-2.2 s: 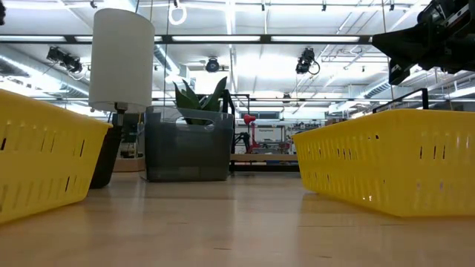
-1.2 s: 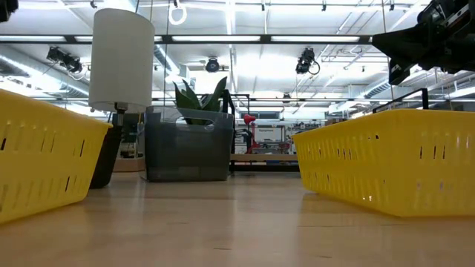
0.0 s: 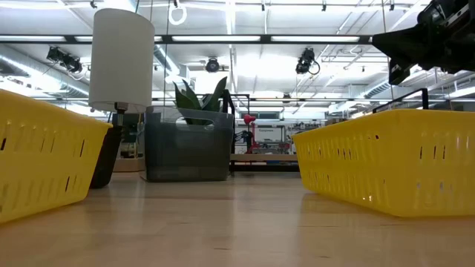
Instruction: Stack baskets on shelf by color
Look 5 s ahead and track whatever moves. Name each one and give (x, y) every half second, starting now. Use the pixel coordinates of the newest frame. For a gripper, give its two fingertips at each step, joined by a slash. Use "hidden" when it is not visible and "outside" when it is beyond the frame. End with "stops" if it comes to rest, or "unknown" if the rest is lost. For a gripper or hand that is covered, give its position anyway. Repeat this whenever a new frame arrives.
yellow slotted basket: hidden hidden (31, 18) (34, 60) (36, 112) (37, 141) stops
yellow slotted basket: (401, 162) (401, 162) (401, 162) (401, 162) (401, 162) (401, 162) (401, 162) (400, 162) (391, 137) (268, 46) (154, 17)
robot's left gripper: outside outside (54, 10)/(53, 9) (48, 73)/(46, 71) (100, 72)/(78, 49) (260, 52)/(266, 30) (330, 81)/(347, 62) (337, 144)/(359, 134) (314, 173)/(319, 173) (265, 30)/(265, 30) outside

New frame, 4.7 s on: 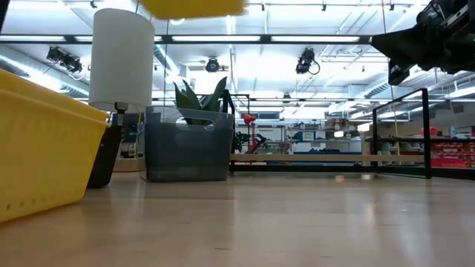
yellow slotted basket: (37, 155) (38, 155) (38, 156) (39, 156) (39, 156) (39, 156) (90, 135) (177, 100) (263, 65) (279, 87) (277, 123)
yellow slotted basket: (37, 141) (38, 141) (38, 142) (39, 142) (39, 142) (39, 142) (90, 123) (176, 91) (262, 60) (277, 83) (275, 119)
yellow slotted basket: (191, 1) (129, 27) (67, 53) (42, 73) (42, 90) (42, 106) (92, 99) (176, 76) (261, 53) (276, 78) (274, 114)
robot's left gripper: (192, 6)/(192, 6) (80, 24)/(79, 23) (25, 78)/(23, 77) (35, 107)/(12, 98) (97, 91)/(68, 69) (77, 147)/(39, 135) (85, 155)/(81, 153) (220, 63)/(220, 61) (268, 58)/(268, 57) (286, 82)/(286, 82) (279, 106)/(280, 107)

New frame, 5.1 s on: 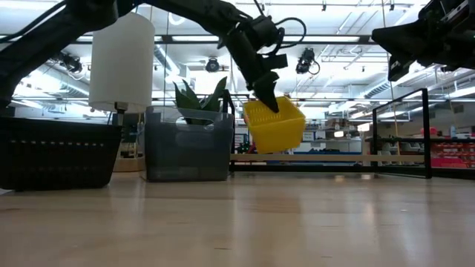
yellow slotted basket: (276, 131) (258, 133) (257, 135) stops
yellow slotted basket: (275, 127) (258, 130) (257, 131) stops
yellow slotted basket: (274, 122) (258, 125) (257, 127) (256, 131) stops
robot's left gripper: (277, 110)/(278, 110) (267, 116)/(267, 116) (268, 115)/(268, 116) (268, 107)/(271, 111) (273, 50)/(273, 47) (236, 45)/(233, 40) (225, 9)/outside (185, 53)/(180, 49) (120, 67)/(115, 60) (81, 127)/(67, 115) (62, 163)/(52, 160)

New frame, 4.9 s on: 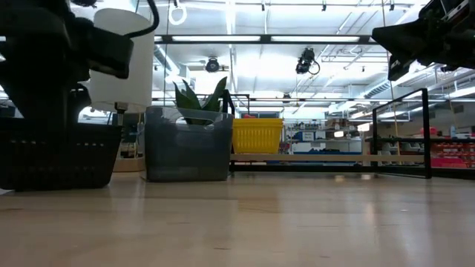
black slotted basket: (55, 154) (52, 154) (77, 53) (224, 37) (274, 53) (299, 77) (324, 101) (310, 122) (306, 135) stops
robot's left gripper: (66, 158)/(56, 152) (41, 176)/(41, 176) outside outside outside (324, 42)/(324, 42) (336, 98)/(336, 98) (317, 131)/(317, 131) (309, 137)/(310, 137) (319, 113)/(325, 113) (314, 81)/(318, 68)

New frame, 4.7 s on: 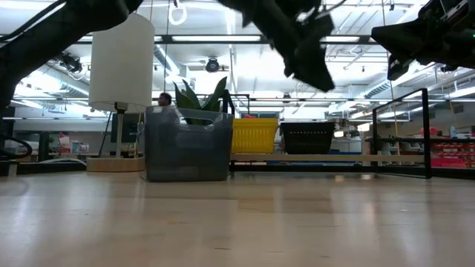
robot's left gripper: (329, 89)/(334, 86) (319, 57)/(322, 36) outside outside outside outside outside outside outside outside outside
robot's right gripper: (371, 32)/(371, 34) (371, 32)/(371, 33) (371, 32)/(371, 34) (371, 33)/(370, 34) (371, 33)/(370, 34) (371, 33)/(370, 34) (371, 32)/(370, 34) (371, 32)/(370, 34) (371, 32)/(370, 34) (371, 33)/(370, 34) outside

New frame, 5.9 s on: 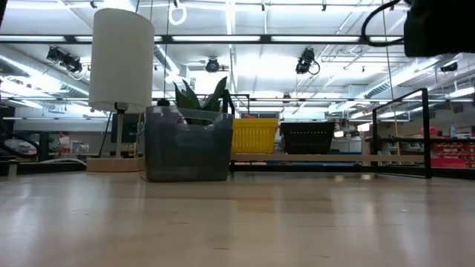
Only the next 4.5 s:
translucent gray bin: hidden hidden hidden (474, 137) (426, 148) (408, 149) stops
robot's left gripper: outside outside outside outside outside outside outside outside (194, 105)/(198, 106) (199, 132)/(201, 128)
robot's right gripper: outside outside outside outside (355, 140)/(357, 141) (334, 74)/(334, 76) outside (408, 18)/(408, 18) (431, 25)/(431, 25) (452, 19)/(452, 20)

